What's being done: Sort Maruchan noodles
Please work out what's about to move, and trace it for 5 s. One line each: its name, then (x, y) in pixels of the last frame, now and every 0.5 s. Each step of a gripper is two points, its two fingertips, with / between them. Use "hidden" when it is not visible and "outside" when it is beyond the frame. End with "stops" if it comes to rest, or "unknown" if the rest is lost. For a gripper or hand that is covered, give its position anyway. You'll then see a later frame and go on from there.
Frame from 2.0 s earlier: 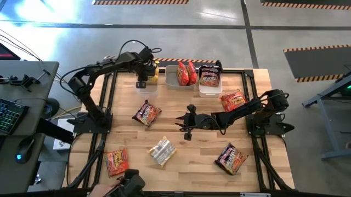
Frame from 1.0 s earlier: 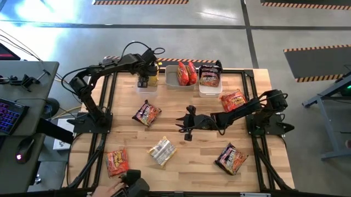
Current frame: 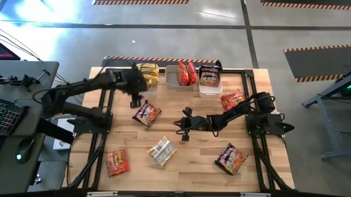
red noodle packet: (233, 101) (233, 101) (233, 101) (231, 102) (224, 109) (207, 121) (198, 128) (198, 129) (201, 130) (203, 132) (200, 130)
robot's left gripper: (143, 91)/(143, 96) (145, 121)/(145, 124) (160, 128)/(160, 128) (160, 130)/(160, 130) (160, 130)/(160, 130) (161, 127)/(161, 128) (172, 125)/(172, 128) (179, 122)/(180, 125) (187, 130)/(186, 133) (192, 142)/(191, 144) (183, 136)/(183, 136)
robot's right gripper: (173, 123)/(173, 123) (184, 118)/(184, 118) (231, 99)/(231, 99) (235, 99)/(235, 99) (227, 106)/(227, 106) (204, 125)/(204, 125) (199, 132)/(199, 132) (208, 142)/(212, 138) (205, 136)/(211, 133) (206, 131)/(212, 129) (203, 129)/(207, 127)

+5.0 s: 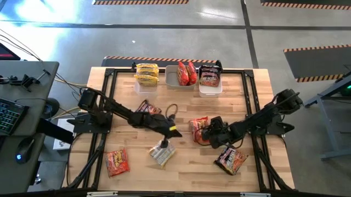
red noodle packet: (200, 130) (194, 133) (191, 135) (191, 136) (192, 137) (192, 137) (189, 137) (187, 137) (185, 139) (182, 137) (179, 132)
robot's left gripper: (183, 136)/(183, 136) (180, 126)/(180, 129) (181, 122)/(182, 127) (187, 122)/(188, 127) (188, 129)/(188, 129) (190, 129)/(190, 129) (191, 127)/(191, 127) (191, 125)/(191, 125) (191, 124)/(191, 124) (181, 117)/(181, 117) (168, 119)/(167, 121)
robot's right gripper: (203, 129)/(207, 127) (198, 129)/(198, 129) (193, 129)/(193, 129) (192, 131)/(194, 128) (198, 134)/(202, 129) (198, 138)/(201, 133) (197, 135)/(199, 131) (191, 137)/(193, 131) (185, 143)/(186, 139) (185, 140)/(185, 139) (182, 134)/(182, 133)

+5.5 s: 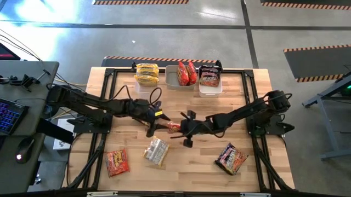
red noodle packet: (176, 127) (174, 128) (173, 129) (174, 130) (178, 130) (180, 128) (179, 125) (176, 102) (176, 74) (178, 68) (179, 73)
robot's left gripper: (170, 121)/(169, 128) (171, 122)/(170, 131) (171, 127)/(170, 131) (170, 127)/(169, 131) (173, 127)/(172, 131) (175, 124)/(174, 129) (175, 123)/(174, 129) (164, 112)/(164, 120) (155, 106)/(156, 114) stops
robot's right gripper: (177, 130)/(177, 128) (176, 130)/(176, 128) (176, 130)/(176, 128) (182, 135)/(183, 126) (183, 135)/(185, 126) (179, 133)/(181, 123) (178, 129)/(179, 126) (176, 114)/(177, 112) (179, 69)/(181, 68) stops

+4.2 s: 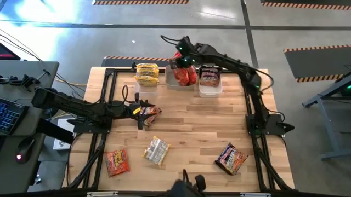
red noodle packet: (177, 65) (178, 70) (180, 74) (181, 75) (180, 75) (179, 75) (178, 75) stops
robot's right gripper: (178, 66)/(179, 66) (178, 70)/(179, 70) (179, 70)/(180, 69) (181, 71)/(183, 71) (180, 72)/(181, 72) (178, 73)/(180, 73) (175, 73)/(180, 72) (179, 66)/(182, 64) (174, 65)/(174, 65) (174, 76)/(174, 76) (200, 82)/(200, 82)

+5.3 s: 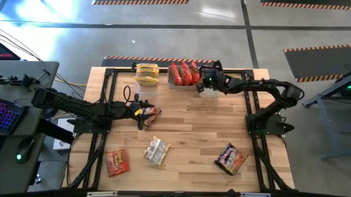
red noodle packet: (176, 74) (172, 74) (170, 74) stops
black noodle packet: (147, 114) (147, 114) (147, 114) (147, 114) (147, 114) (147, 114) (147, 114) (147, 113) (162, 111) (167, 117) (167, 120)
robot's left gripper: (155, 107)/(156, 113) (155, 107)/(156, 113) (155, 107)/(156, 114) (154, 112)/(154, 119) (143, 111)/(145, 117) (137, 109)/(141, 114) (135, 113)/(139, 119) (138, 117)/(139, 119) (153, 112)/(153, 112) (159, 118)/(159, 118) (160, 121)/(160, 121)
robot's right gripper: (203, 80)/(203, 80) (197, 80)/(197, 80) (192, 77)/(192, 77) (195, 88)/(195, 88) (200, 94)/(200, 94) (199, 98)/(199, 98) (199, 99)/(199, 99) (199, 99)/(199, 99) (196, 107)/(197, 101) (178, 116)/(178, 105) (168, 121)/(166, 112)

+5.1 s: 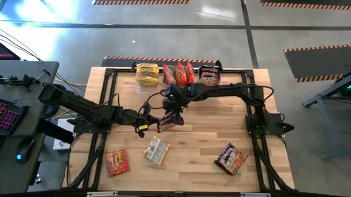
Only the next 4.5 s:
black noodle packet: (167, 121) (166, 120) (166, 121) (180, 104) (199, 83) (208, 77) (208, 79) (209, 81) stops
robot's left gripper: (160, 121)/(160, 121) (160, 119)/(160, 120) (160, 116)/(160, 118) (156, 113)/(156, 116) (156, 116)/(156, 118) (156, 113)/(157, 115) (156, 108)/(156, 110) (156, 105)/(156, 107) stops
robot's right gripper: (168, 123)/(166, 115) (169, 121)/(168, 114) (170, 121)/(170, 118) (182, 109)/(182, 106) (202, 85)/(202, 82) (211, 72)/(212, 69) (211, 74)/(212, 71) (211, 82)/(212, 80) (212, 82)/(213, 78) (211, 79)/(213, 73)

